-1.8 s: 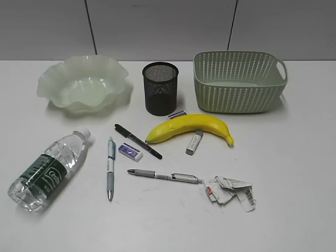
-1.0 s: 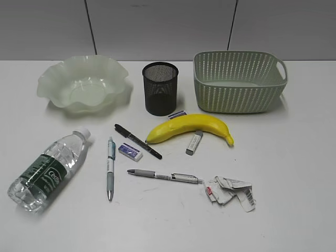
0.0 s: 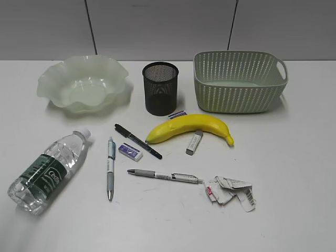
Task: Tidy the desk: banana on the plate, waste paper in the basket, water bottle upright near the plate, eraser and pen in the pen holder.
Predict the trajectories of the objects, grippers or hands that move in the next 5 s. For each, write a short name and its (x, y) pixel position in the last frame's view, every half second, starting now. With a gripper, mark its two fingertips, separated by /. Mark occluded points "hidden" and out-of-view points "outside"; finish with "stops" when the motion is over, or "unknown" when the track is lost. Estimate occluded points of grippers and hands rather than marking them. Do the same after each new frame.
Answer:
yellow banana: (190, 127) (190, 127) (190, 127) (190, 127) (190, 127) (195, 128) (195, 104) (135, 71) (74, 37) (79, 72) (76, 81)
robot's left gripper: outside (14, 60)/(26, 60) (125, 79)/(139, 87) (155, 106)/(164, 116) (167, 122)/(177, 137) (170, 129)/(176, 139) (174, 104)/(180, 114) (137, 24)/(147, 35) (43, 45)/(55, 48) (54, 74)/(66, 77) (29, 44)/(48, 47)

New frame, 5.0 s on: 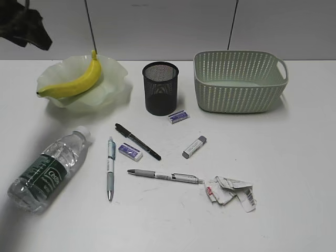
crumpled waste paper: (230, 192) (230, 192) (230, 192) (230, 192) (230, 192) (230, 192) (230, 192) (231, 191) (241, 182) (248, 114) (252, 44)
robot's left gripper: (25, 41)/(44, 44) outside outside stops
robot's right gripper: outside outside outside outside outside (268, 163)/(280, 142) (234, 191)/(244, 172) (228, 196)/(238, 178) (243, 192)/(244, 189) (268, 69)/(271, 67) (253, 45)/(256, 43)

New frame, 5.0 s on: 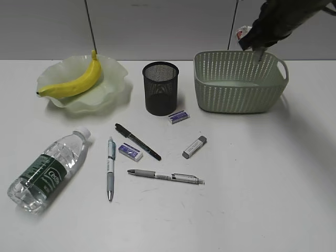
crumpled waste paper: (253, 42) (241, 63) (229, 84) stops
water bottle with green label: (48, 170) (48, 170) (48, 170) (48, 170) (48, 170) (48, 170) (48, 170) (48, 170) (48, 170) (45, 156) (42, 140)
robot's left gripper: outside outside outside outside outside outside outside/(14, 123) (48, 133)/(73, 138) (47, 152)/(72, 160) (51, 155)/(72, 161) (36, 115)/(60, 122)
robot's right gripper: (256, 43)/(259, 42) (230, 60)/(251, 53) (268, 24)/(297, 18) outside outside stops

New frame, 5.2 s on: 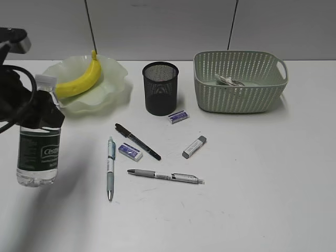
water bottle with green label: (40, 133) (36, 110) (48, 109) (66, 121) (66, 121) (65, 124) (61, 131) stops
robot's left gripper: (31, 115)/(57, 120) (16, 91)/(44, 93) (48, 96)/(73, 100) (56, 107)/(79, 111) (56, 108)/(79, 112) (53, 108)/(80, 113) (41, 91)/(71, 96) outside/(18, 96) outside stops

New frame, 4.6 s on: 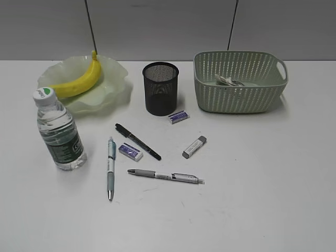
robot's right gripper: outside outside (291, 141)/(313, 121) (196, 153)/(201, 135) (166, 172)/(171, 156) (160, 166)/(171, 153) (156, 147)/(176, 145) (151, 140)/(169, 135) (136, 129)/(150, 121) (130, 129)/(141, 121) (131, 139)/(142, 131)

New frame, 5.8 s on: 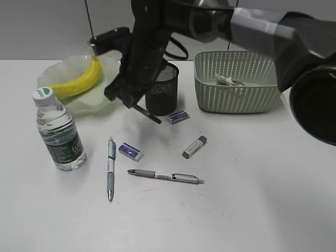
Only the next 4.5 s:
black marker pen: (136, 107) (144, 80) (151, 53) (154, 51) (156, 52) (156, 64) (158, 74) (161, 80) stops
robot's right gripper: (128, 103)/(131, 101) (137, 41)/(141, 40) (151, 36)/(154, 36) (151, 46)/(155, 45) (154, 51)/(158, 51) (153, 49)/(159, 48) (151, 49)/(162, 47) (171, 57)/(183, 53) (229, 67)/(244, 61) (335, 128)/outside

